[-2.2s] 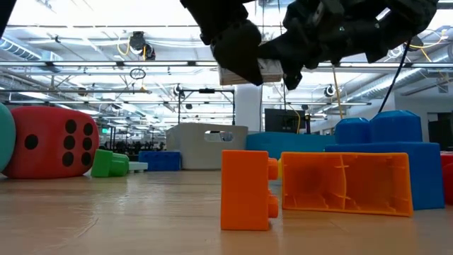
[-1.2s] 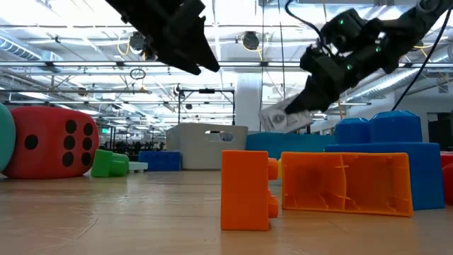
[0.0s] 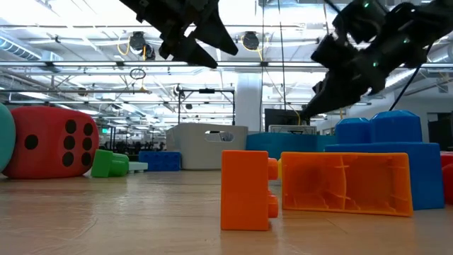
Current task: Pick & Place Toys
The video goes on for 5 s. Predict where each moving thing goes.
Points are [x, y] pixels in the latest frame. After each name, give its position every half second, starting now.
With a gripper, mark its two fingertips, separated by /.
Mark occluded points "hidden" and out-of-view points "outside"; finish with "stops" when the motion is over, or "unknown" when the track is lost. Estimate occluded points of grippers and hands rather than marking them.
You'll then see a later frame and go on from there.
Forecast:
red foam die: [50, 142] [50, 142] [50, 142] [50, 142] [50, 142] [50, 142] [51, 142] [53, 141] [64, 130] [109, 94] [182, 58]
green two-stud block: [110, 164] [110, 164] [110, 164] [110, 164] [110, 164] [110, 164] [110, 164] [110, 164] [122, 164] [148, 164] [166, 164]
robot's left gripper: [219, 65]/[238, 52] [218, 66]/[238, 53] [218, 67]/[238, 55] [218, 69]/[237, 57] [217, 69]/[238, 56] [168, 60]/[182, 50] [68, 94]/[41, 93] [72, 130]/[35, 157] [70, 132]/[48, 153] [122, 66]/[112, 76] [185, 43]/[185, 51]
robot's right gripper: [298, 125]/[298, 126] [292, 121]/[292, 121] [328, 124]/[328, 125] [368, 151]/[379, 150] [399, 167]/[412, 163] [384, 163]/[394, 160] [373, 158]/[383, 157] [368, 156]/[378, 156] [368, 156]/[378, 156] [367, 156]/[378, 156] [365, 159]/[374, 160]

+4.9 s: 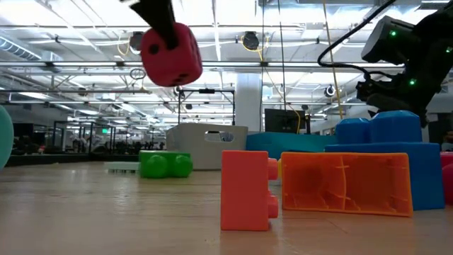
red foam die: [171, 55] [221, 77] [238, 99] [236, 121] [231, 129] [228, 141] stops
teal foam die: [0, 139] [0, 139] [0, 139] [0, 139] [0, 139] [0, 139] [0, 139] [0, 139] [0, 139] [6, 139] [23, 139]
grey basket: [207, 147] [207, 147] [205, 147] [204, 147] [200, 147] stops
robot's left gripper: [174, 40]/[173, 48] [232, 57]/[236, 63] [234, 107]/[238, 114] [235, 115]/[241, 121] [232, 117]/[239, 122] [227, 117]/[237, 126] [215, 58]/[221, 65] [96, 25]/[108, 3] outside outside [119, 83]/[137, 40]

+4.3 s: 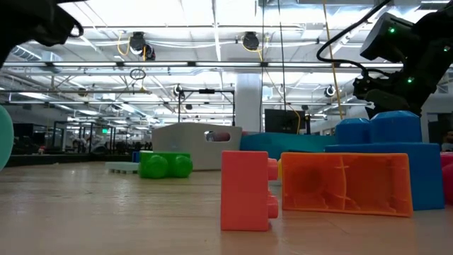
teal foam die: [0, 139] [16, 139] [32, 139] [42, 139] [46, 139] [58, 140] [107, 141] [161, 78] [203, 7] [202, 19] [186, 27]
robot's left gripper: outside [82, 105]/[107, 76] [107, 56]/[121, 10] [3, 64]/[26, 45] outside/[27, 87] [35, 144]/[57, 98] [74, 161]/[91, 139] [133, 84]/[139, 65] outside [183, 11]/outside [181, 13]/outside
robot's right gripper: [361, 157]/[369, 159] [361, 157]/[369, 159] [358, 155]/[366, 157] [358, 156]/[367, 158] [358, 156]/[366, 157] [357, 155]/[365, 157] [357, 155]/[365, 157] [336, 131]/[338, 139] [332, 37]/[306, 53] [251, 27]/[233, 40] [209, 41]/[202, 49]

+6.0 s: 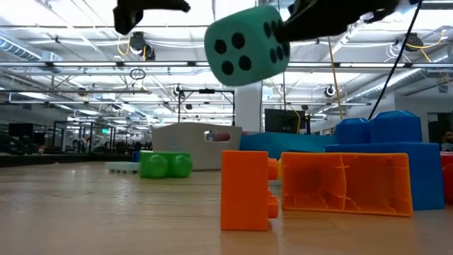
teal foam die: [247, 46] [256, 86] [262, 113] [265, 132] hidden hidden hidden hidden hidden hidden hidden
robot's left gripper: [192, 4]/outside [196, 22]/[202, 2] [199, 27]/[204, 10] [199, 31]/[205, 17] [199, 32]/[206, 16] [206, 48]/[213, 36] [207, 56]/[216, 42] [208, 58]/[217, 45] [208, 59]/[217, 48] [231, 45]/[241, 28] [285, 27]/[302, 25]
robot's right gripper: [272, 48]/[268, 49] [268, 77]/[269, 74] [272, 123]/[273, 122] [272, 123]/[272, 117] [273, 109]/[276, 102] [328, 91]/[327, 89] [388, 136]/[392, 132] [402, 176]/[418, 171] [391, 181]/[398, 180] [331, 122]/[332, 127] [306, 46]/[302, 58]

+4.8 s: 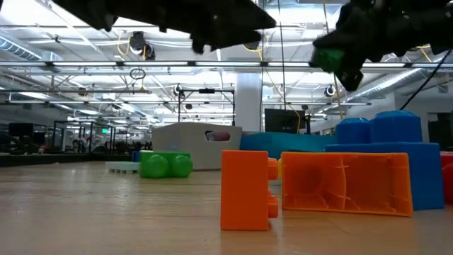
green toy block: [331, 59] [315, 46] [298, 47] [293, 48] [295, 49] [297, 71] [297, 157] hidden hidden hidden hidden
robot's left gripper: [263, 33]/[277, 20] [296, 23]/[317, 20] [301, 34]/[320, 30] [307, 30]/[319, 27] [308, 34]/[315, 32] [308, 34]/[315, 33] [306, 48]/[312, 47] [301, 50]/[312, 48] stops
robot's right gripper: [311, 60]/[308, 70] [297, 43]/[292, 56] [278, 41]/[274, 55] [275, 39]/[270, 53] [275, 42]/[270, 57] [278, 34]/[269, 58] [285, 50]/[271, 76] [303, 153]/[298, 150] [307, 162]/[305, 155] [320, 163]/[310, 166] [318, 159]/[304, 155]

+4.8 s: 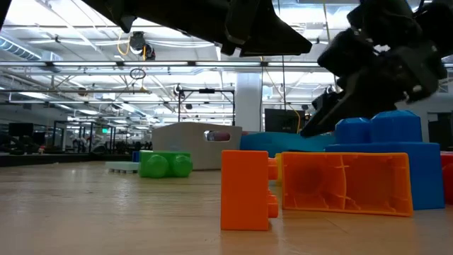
green toy block: hidden [304, 161] [307, 149] [308, 115] [306, 100] [303, 90] [302, 85] [304, 72] [303, 70] [302, 71] [280, 51]
robot's left gripper: [302, 48]/[310, 46] [302, 48]/[310, 46] [301, 51]/[309, 49] [293, 62]/[305, 56] [297, 63]/[312, 59] [295, 68]/[311, 61] [285, 69]/[306, 62] [296, 67]/[318, 53] [301, 65]/[312, 56] [302, 59]/[313, 50] [295, 44]/[297, 42]
robot's right gripper: [314, 141]/[300, 145] [318, 188]/[305, 180] [310, 174]/[303, 170] [305, 124]/[298, 125] [305, 123]/[298, 124] [300, 100]/[292, 103] [300, 95]/[292, 99] [303, 76]/[293, 81] [303, 81]/[293, 85] [311, 95]/[297, 104] [325, 120]/[306, 128]

